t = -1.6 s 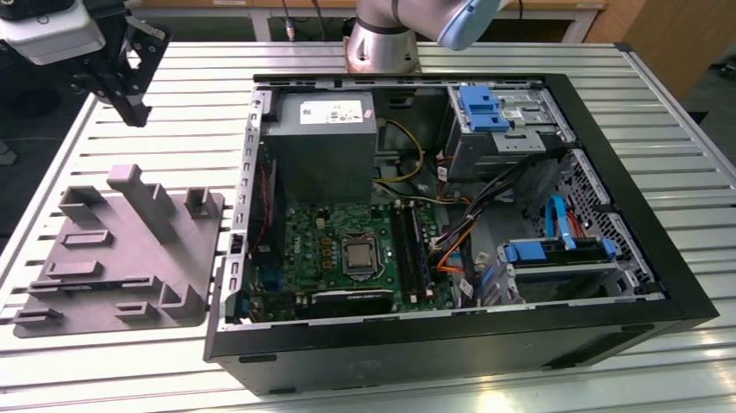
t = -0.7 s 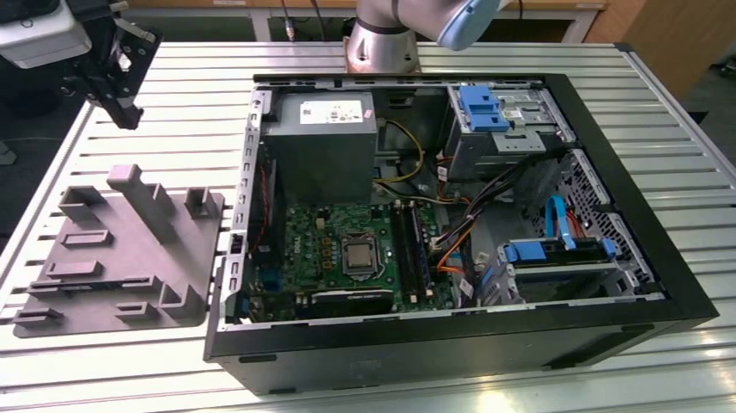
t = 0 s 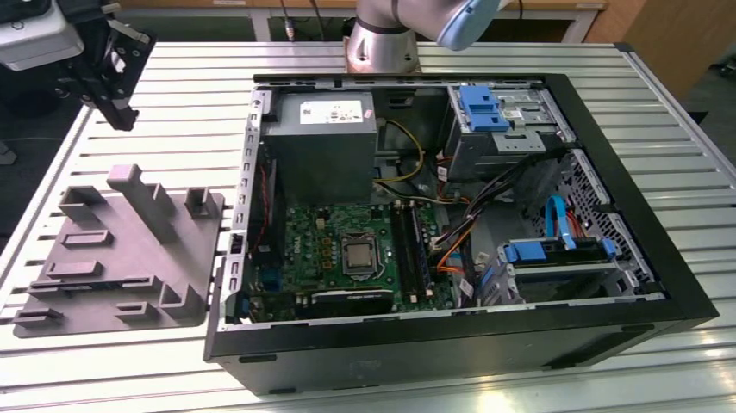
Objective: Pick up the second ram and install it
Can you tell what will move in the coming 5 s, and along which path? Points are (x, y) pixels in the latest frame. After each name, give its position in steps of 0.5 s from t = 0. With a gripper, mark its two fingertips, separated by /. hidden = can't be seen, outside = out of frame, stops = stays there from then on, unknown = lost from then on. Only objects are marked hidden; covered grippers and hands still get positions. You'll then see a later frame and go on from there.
gripper: (128, 130)/(127, 130) (123, 131)/(123, 131) (119, 132)/(119, 132) (116, 132)/(115, 132) (113, 133)/(112, 133) (110, 133)/(110, 133) (108, 133)/(107, 133) (106, 134)/(106, 134) stops

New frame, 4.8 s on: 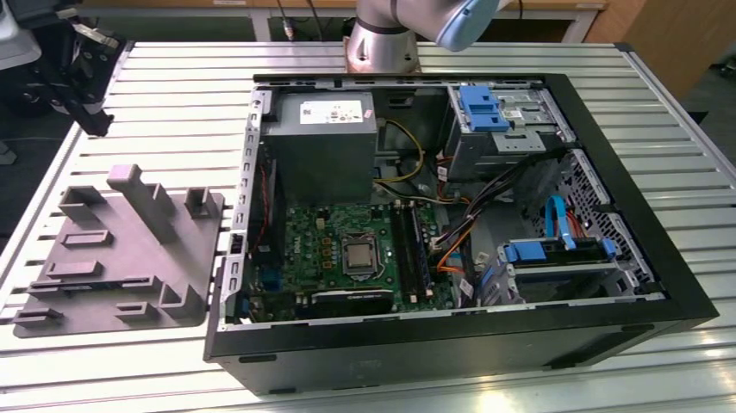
gripper: (102, 135)/(101, 135) (100, 135)/(99, 135) (97, 136)/(97, 136) (95, 136)/(94, 136) (92, 137)/(91, 137) (89, 137)/(88, 137) (85, 138)/(84, 138) (81, 139)/(80, 139) (78, 139)/(77, 139) (75, 140)/(74, 140) (72, 140)/(71, 140)

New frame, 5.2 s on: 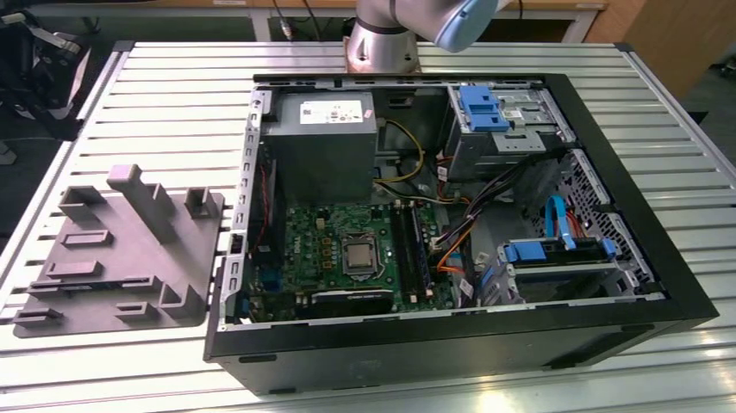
gripper: (71, 140)/(70, 140) (68, 140)/(67, 140) (65, 141)/(65, 141) (63, 142)/(62, 142) (60, 144)/(60, 144) (59, 146)/(59, 146) (58, 147)/(57, 147) (56, 148)/(56, 148) (52, 149)/(52, 149) stops

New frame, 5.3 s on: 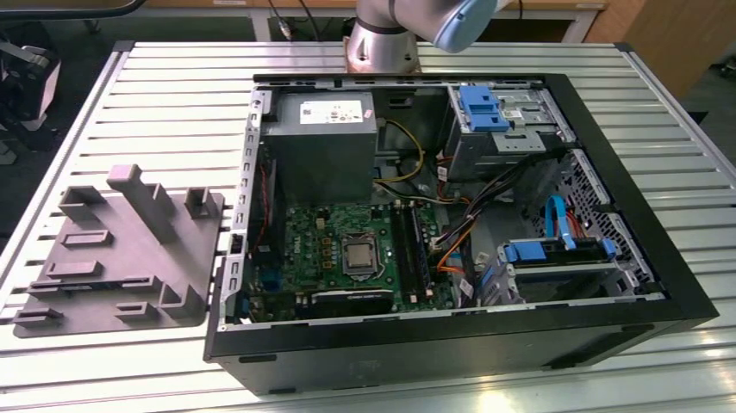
gripper: (46, 151)/(46, 151) (44, 151)/(43, 151) (42, 152)/(41, 152) (40, 153)/(39, 153) (37, 153)/(37, 153) (35, 154)/(34, 154) (32, 154)/(32, 154) (30, 155)/(29, 155) (28, 155)/(27, 155) stops

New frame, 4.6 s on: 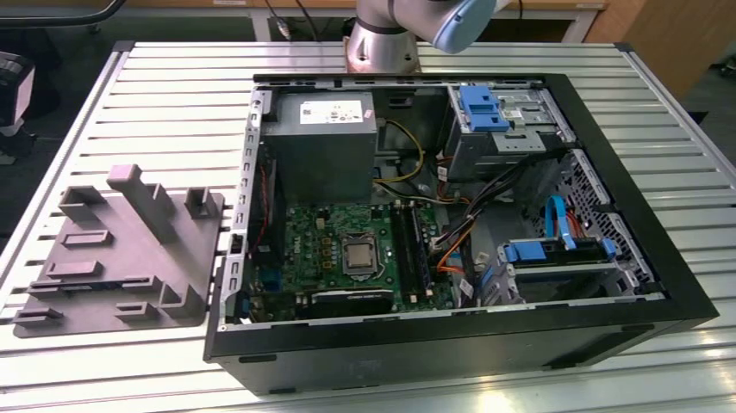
gripper: (25, 156)/(24, 156) (23, 158)/(22, 158) (20, 159)/(20, 159) (18, 161)/(17, 161) (15, 162)/(15, 162) (14, 164)/(13, 164) (12, 165)/(11, 165) (10, 166)/(9, 166) (8, 166)/(7, 166) stops

